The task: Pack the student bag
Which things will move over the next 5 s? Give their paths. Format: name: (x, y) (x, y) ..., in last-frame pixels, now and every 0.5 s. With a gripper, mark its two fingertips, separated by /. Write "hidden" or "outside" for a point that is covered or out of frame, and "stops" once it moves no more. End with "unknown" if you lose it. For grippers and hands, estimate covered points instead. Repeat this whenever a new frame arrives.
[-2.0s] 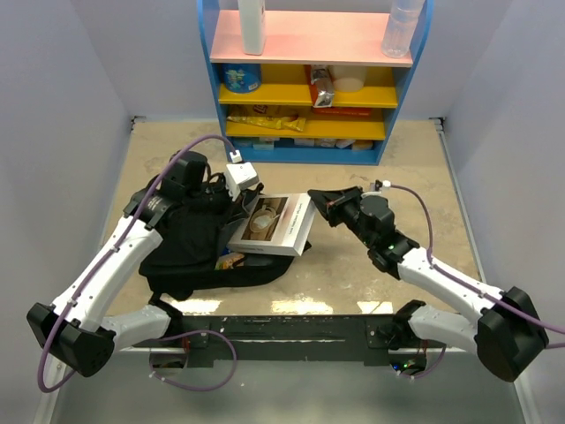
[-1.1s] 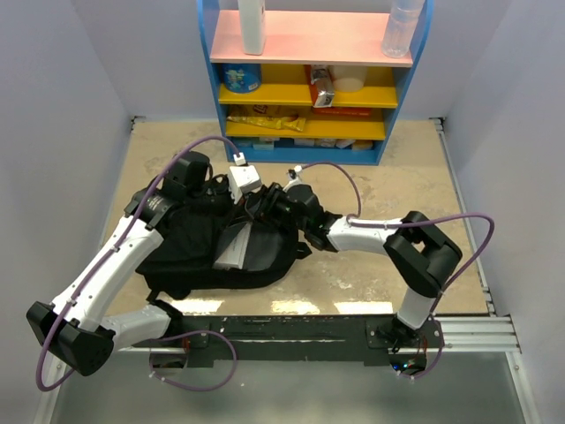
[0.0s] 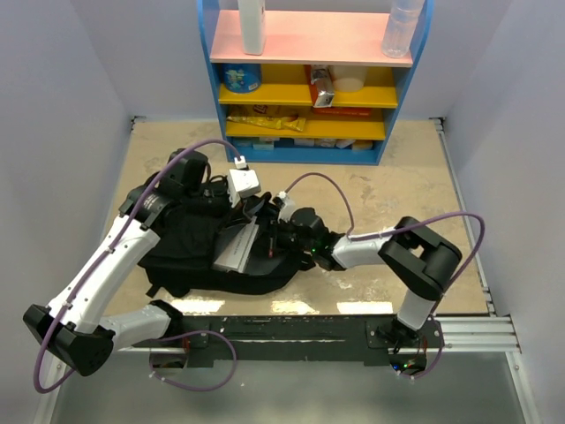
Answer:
white book with coffee cup cover: (224, 245) (215, 256) hidden (210, 263) hidden hidden hidden hidden hidden hidden hidden
left gripper: (240, 221)/(245, 218) (235, 242)/(242, 238) (227, 278)/(246, 282) (236, 251)/(257, 249) (239, 233)/(261, 229) (237, 240)/(256, 234) (229, 255)/(248, 248) (225, 257)/(245, 251) (227, 256)/(246, 250) (238, 243)/(260, 238) (244, 260)/(268, 256)
right gripper: (267, 240)/(270, 255) (281, 228)/(283, 245) (288, 210)/(296, 221) (283, 217)/(291, 229) (279, 227)/(285, 239) (280, 228)/(284, 239) (278, 219)/(283, 229) (274, 213)/(280, 221) (273, 209)/(278, 218) (274, 203)/(279, 212) (268, 193)/(274, 203)

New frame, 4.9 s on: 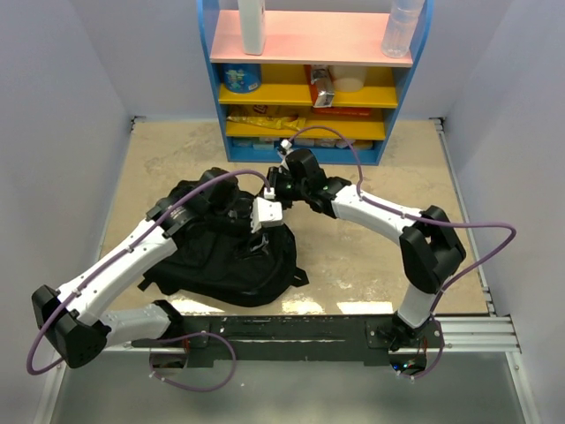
left gripper: (241, 257)/(266, 253) (264, 279)/(288, 279) (273, 263)/(296, 257) (264, 290)/(290, 289) (256, 277)/(277, 277) (262, 233)/(268, 231) (251, 237)/(256, 234) (247, 242)/(251, 240) (246, 243)/(251, 240) (245, 245)/(253, 243) (238, 253)/(263, 252)
right gripper: (267, 193)/(274, 203) (270, 193)/(277, 201) (287, 193)/(294, 202) (292, 223)/(299, 226) (295, 221)/(302, 225) (304, 215)/(310, 223) (288, 208)/(294, 217) (273, 200)/(278, 209) (267, 200)/(272, 209) stops

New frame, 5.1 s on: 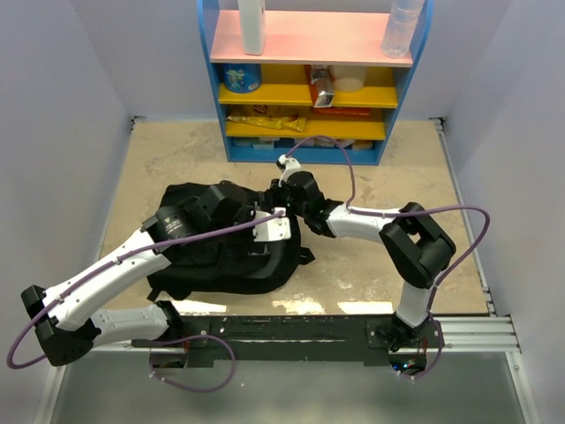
left gripper: (237, 254)/(265, 254) (231, 218)/(257, 213) (230, 204)/(255, 202) (238, 201)/(259, 201) (246, 197)/(262, 201) (247, 193)/(262, 197) (242, 187)/(257, 190) (221, 183)/(237, 184) (199, 187)/(215, 188) (237, 189)/(253, 190) (255, 190)/(271, 193)
right gripper: (264, 197)/(269, 206) (277, 203)/(281, 210) (281, 205)/(285, 212) (282, 205)/(286, 212) (282, 206)/(287, 213) (289, 206)/(294, 213) (297, 207)/(301, 213) (300, 206)/(303, 211) (295, 205)/(298, 210) stops

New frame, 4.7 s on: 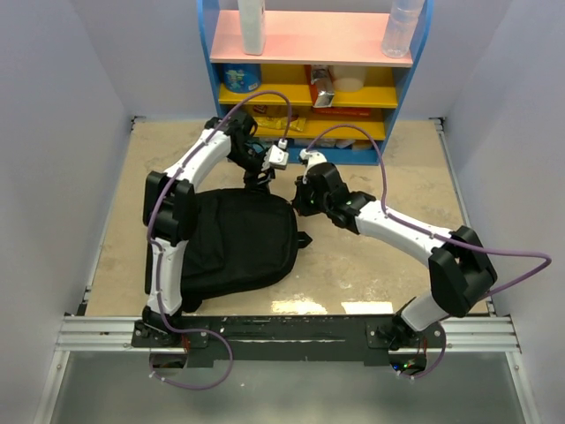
black backpack: (220, 243) (220, 244) (220, 244) (221, 244) (222, 243) (228, 242) (235, 239) (237, 238) (238, 238) (242, 238) (243, 238)
left gripper: (251, 189)/(267, 191) (255, 190)/(272, 194) (250, 182)/(268, 186) (249, 184)/(268, 188) (258, 201)/(275, 205) (269, 195)/(280, 199) (274, 193)/(285, 197) (275, 194)/(288, 198) (274, 194)/(288, 199) (282, 192)/(293, 195) (275, 191)/(288, 194)
right gripper: (292, 203)/(296, 209) (293, 204)/(297, 210) (295, 205)/(299, 211) (297, 206)/(300, 211) (297, 206)/(300, 211) (299, 208)/(303, 214) (309, 215)/(312, 221) (312, 216)/(316, 222) (313, 215)/(317, 221) (312, 214)/(315, 221) (314, 225)/(318, 233)

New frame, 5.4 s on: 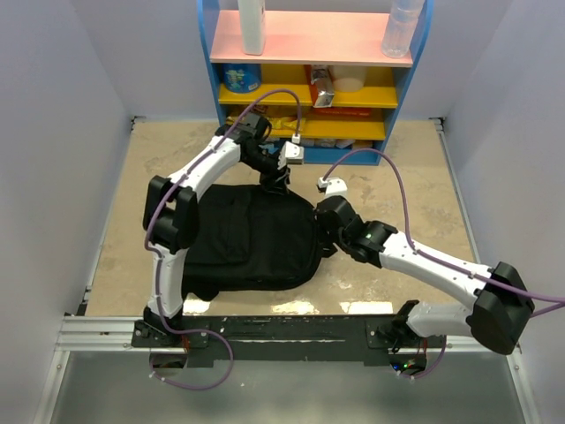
black backpack: (244, 238) (244, 238) (247, 234) (252, 227) (257, 222) stops
left gripper: (269, 191)/(283, 193) (226, 196)/(248, 197) (209, 209)/(230, 207) (223, 194)/(243, 190) (235, 184)/(256, 178) (241, 216)/(267, 212) (267, 252)/(291, 259) (281, 245)/(302, 251) (284, 241)/(302, 246) (281, 244)/(297, 248) (269, 253)/(281, 257)
right gripper: (316, 234)/(320, 243) (313, 231)/(322, 241) (314, 221)/(329, 223) (316, 230)/(325, 233) (319, 238)/(321, 243) (319, 238)/(321, 243) (320, 238)/(322, 242) (321, 237)/(324, 241) (321, 236)/(324, 240) (320, 234)/(323, 239) (319, 228)/(322, 233)

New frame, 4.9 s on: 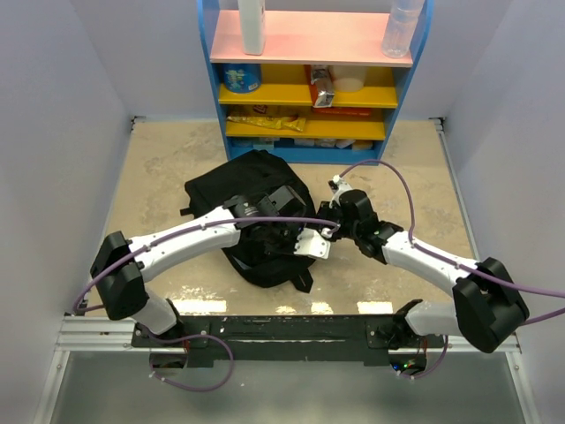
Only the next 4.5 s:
black backpack: (255, 219) (257, 217) (259, 212) (261, 212) (261, 212) (261, 212) (262, 212) (265, 211) (276, 210) (286, 208)
left gripper: (270, 252)/(282, 256) (264, 257)/(275, 261) (248, 261)/(258, 265) (251, 255)/(262, 258) (256, 249)/(267, 253) (254, 247)/(265, 250) (252, 246)/(263, 250) (252, 246)/(263, 250) (254, 246)/(264, 250) (242, 249)/(256, 252)
right gripper: (318, 229)/(320, 234) (323, 226)/(325, 232) (329, 215)/(331, 220) (327, 200)/(340, 208) (324, 225)/(334, 237) (323, 244)/(335, 254) (322, 246)/(334, 255) (323, 237)/(331, 244) (338, 232)/(344, 237) (349, 228)/(354, 234)

